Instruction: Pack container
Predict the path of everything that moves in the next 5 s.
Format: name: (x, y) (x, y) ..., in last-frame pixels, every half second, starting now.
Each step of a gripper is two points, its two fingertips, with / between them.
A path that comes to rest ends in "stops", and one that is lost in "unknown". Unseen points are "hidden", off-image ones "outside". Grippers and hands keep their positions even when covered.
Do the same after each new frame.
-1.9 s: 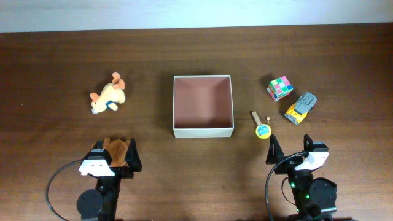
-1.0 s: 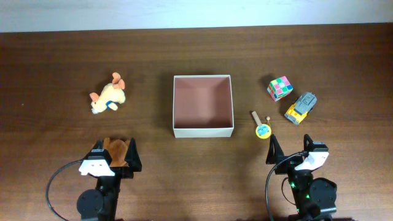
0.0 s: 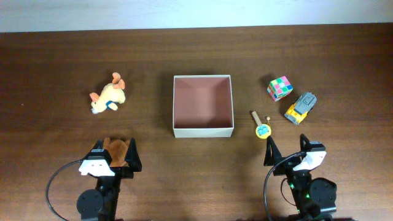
robot's right gripper: (270, 137)/(299, 135) (305, 115)/(344, 122) (287, 95)/(322, 105) (299, 99)/(326, 118) (301, 100)/(328, 117) (298, 98)/(324, 113) (293, 107)/(316, 119) (294, 107)/(312, 115) (292, 106)/(314, 113) (293, 106)/(313, 111) (292, 111)/(311, 116)

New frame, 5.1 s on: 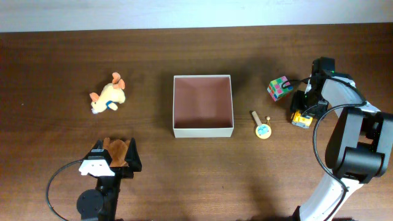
yellow and grey toy truck: (304, 112) (305, 113) (298, 100) (248, 94) (198, 89) (186, 90) (189, 88) (191, 95) (191, 103) stops
robot's right gripper: (293, 111)/(310, 115) (294, 114)/(309, 118) (293, 93)/(309, 98) (250, 78)/(261, 80) (180, 86)/(195, 83) (176, 87)/(192, 87) (181, 85)/(196, 85) (181, 89)/(197, 89) (182, 95)/(202, 93) (185, 81)/(201, 79) (195, 97)/(208, 97)

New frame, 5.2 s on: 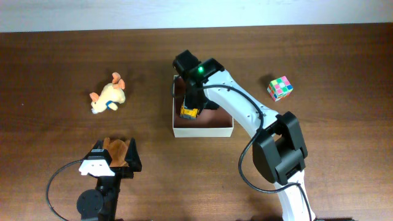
yellow and grey toy truck: (190, 103) (189, 103) (189, 103) (186, 104) (184, 106) (185, 106) (185, 105) (185, 101) (184, 98) stops
robot's right gripper: (196, 104)/(209, 105) (200, 108)/(212, 109) (205, 99)/(217, 100) (195, 96)/(207, 96) (198, 103)/(210, 102) (202, 110)/(215, 109) (191, 115)/(204, 113) (188, 110)/(201, 108) (186, 107)/(200, 104) (185, 104)/(198, 102) (188, 109)/(204, 106)

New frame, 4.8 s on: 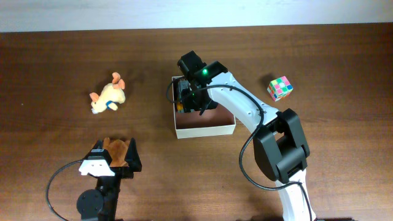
robot's right gripper: (187, 108)/(202, 106) (182, 113)/(199, 110) (173, 113)/(190, 111) (175, 112)/(193, 109) (211, 81)/(239, 79) (268, 65)/(298, 66) (266, 85)/(292, 80) (266, 86)/(291, 82) (266, 90)/(287, 86) (269, 92)/(284, 91) (270, 95)/(283, 96)

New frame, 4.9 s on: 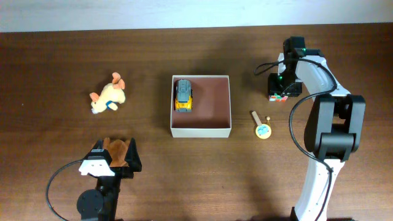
multicoloured puzzle cube: (278, 90) (281, 85) (236, 77) (198, 93) (206, 94) (213, 96) (220, 98) (220, 98) hidden hidden hidden
robot's right gripper: (270, 94)/(283, 95) (271, 86)/(285, 88) (225, 80)/(235, 80) (190, 97)/(204, 92) (203, 99)/(217, 96) (208, 94)/(225, 92) (204, 95)/(222, 92) (200, 104)/(210, 102) (207, 110)/(214, 108) (212, 102)/(219, 100) (201, 109)/(209, 106)

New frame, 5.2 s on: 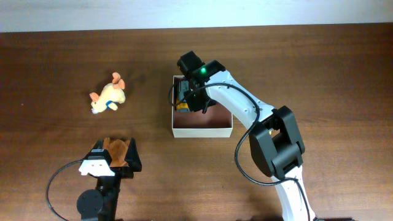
robot's right gripper: (196, 105)/(204, 102) (204, 98)/(211, 95) (195, 92)/(205, 88) (213, 69)/(237, 61) (253, 95)/(281, 88) (248, 127)/(271, 121) (247, 123)/(268, 120) (246, 123)/(264, 118) (246, 124)/(263, 119) (255, 123)/(268, 120) (258, 122)/(262, 121)

